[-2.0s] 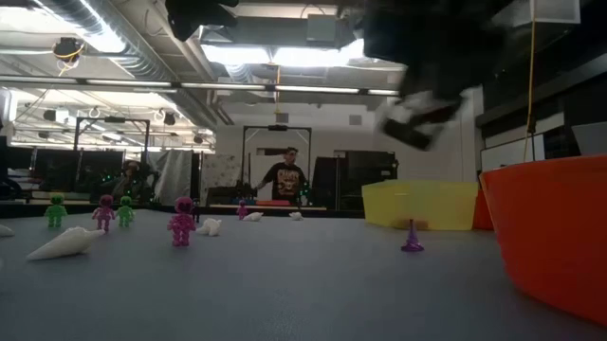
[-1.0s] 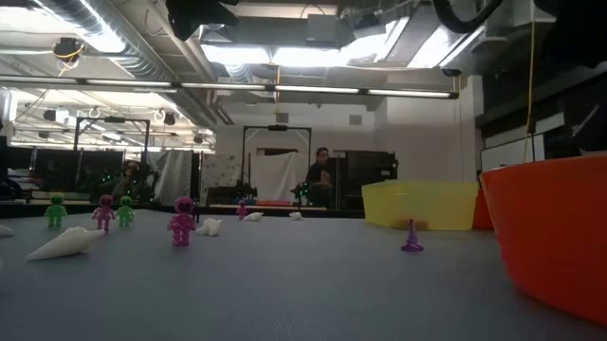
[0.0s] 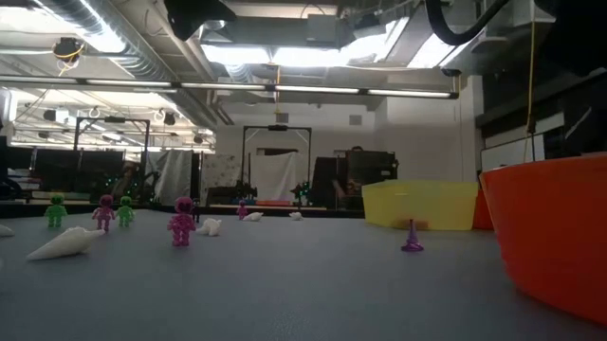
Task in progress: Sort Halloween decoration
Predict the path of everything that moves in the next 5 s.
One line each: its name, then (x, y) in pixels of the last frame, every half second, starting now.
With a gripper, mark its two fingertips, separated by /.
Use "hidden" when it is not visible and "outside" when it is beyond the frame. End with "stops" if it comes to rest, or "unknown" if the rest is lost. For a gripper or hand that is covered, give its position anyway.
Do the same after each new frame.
robot's left gripper: (239, 17)/outside (213, 15)/outside (90, 18)/outside outside outside outside outside outside outside outside outside

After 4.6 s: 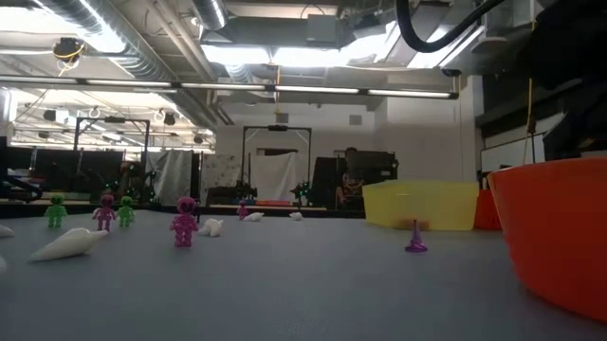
robot's left gripper: outside outside outside outside outside (37, 166)/(14, 154) (223, 63)/(220, 39) (336, 7)/outside outside outside outside
robot's right gripper: outside outside outside outside outside outside/(581, 72) (492, 15)/(424, 43) outside/(447, 22) outside outside outside

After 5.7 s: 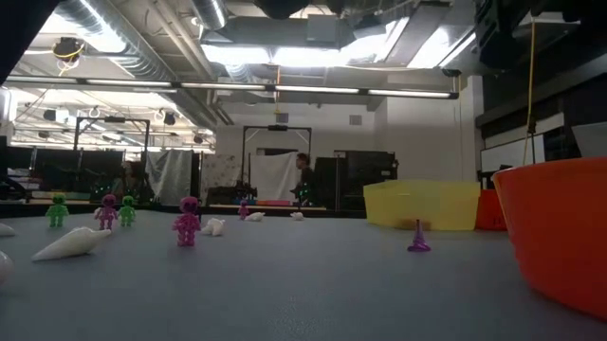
robot's left gripper: outside outside outside outside outside outside outside outside (552, 24)/outside (402, 40)/(427, 4) (241, 86)/(252, 71)

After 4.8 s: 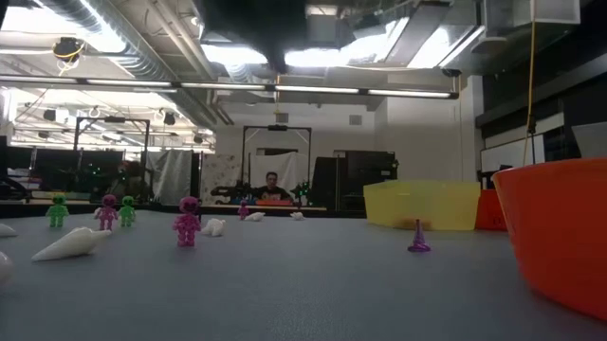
purple skeleton figure: (187, 223) (187, 223) (187, 223) (188, 223) hidden hidden (245, 172) (327, 119) hidden hidden hidden
robot's left gripper: (288, 77)/(302, 51) (177, 151)/(183, 153) (161, 217)/(169, 229) (188, 235)/(198, 247) (191, 237)/(197, 244) (193, 240)/(194, 241) (245, 201)/(247, 201) (381, 121)/(383, 121) (419, 92)/(421, 91) (416, 133)/(418, 133) (411, 153)/(417, 152)
robot's right gripper: outside outside outside outside outside outside outside outside outside/(546, 1) outside/(541, 2) outside

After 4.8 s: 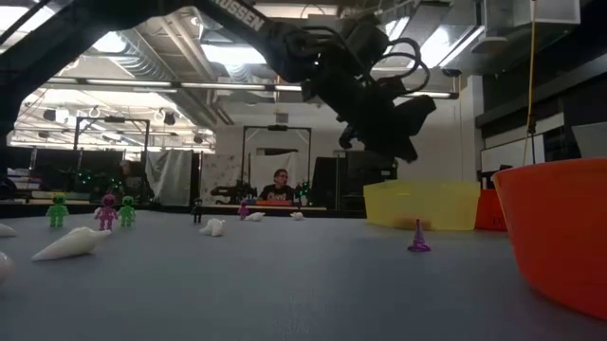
robot's left gripper: (412, 156)/(414, 155) (408, 153)/(421, 151) (405, 138)/(418, 135) (374, 72)/(385, 67) (327, 22)/(335, 16) (269, 42)/(275, 36) (186, 75)/(191, 68) (184, 74)/(190, 65) stops
robot's right gripper: outside outside outside outside (502, 1)/(457, 15) (476, 60)/(430, 65) (433, 143)/(390, 140) (434, 212)/(387, 207) (438, 242)/(390, 233) (425, 238)/(390, 231) (416, 237)/(400, 233)

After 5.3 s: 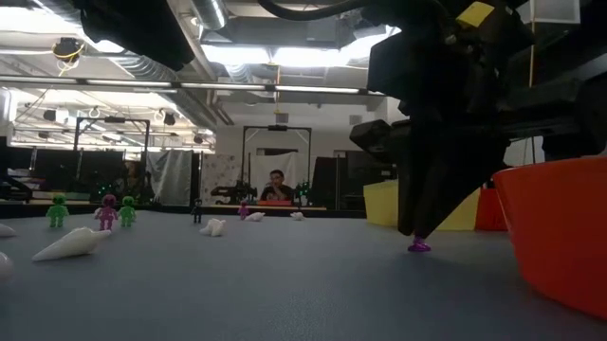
small purple witch hat: (418, 238) (421, 235) (430, 206) (489, 110) (586, 61) hidden hidden hidden hidden hidden hidden
robot's left gripper: (186, 72)/(193, 63) (186, 72)/(193, 63) (186, 72)/(193, 63) (186, 72)/(193, 63) (175, 80)/(179, 69) (170, 82)/(174, 71) (170, 82)/(174, 71) (171, 82)/(175, 71) (205, 107)/(214, 102) (222, 142)/(230, 141) (217, 160)/(223, 161)
robot's right gripper: (413, 236)/(403, 234) (408, 235)/(407, 235) (409, 210)/(408, 210) (477, 94)/(476, 95) outside outside outside/(583, 32) outside/(571, 38) outside outside (504, 85)/(466, 99)

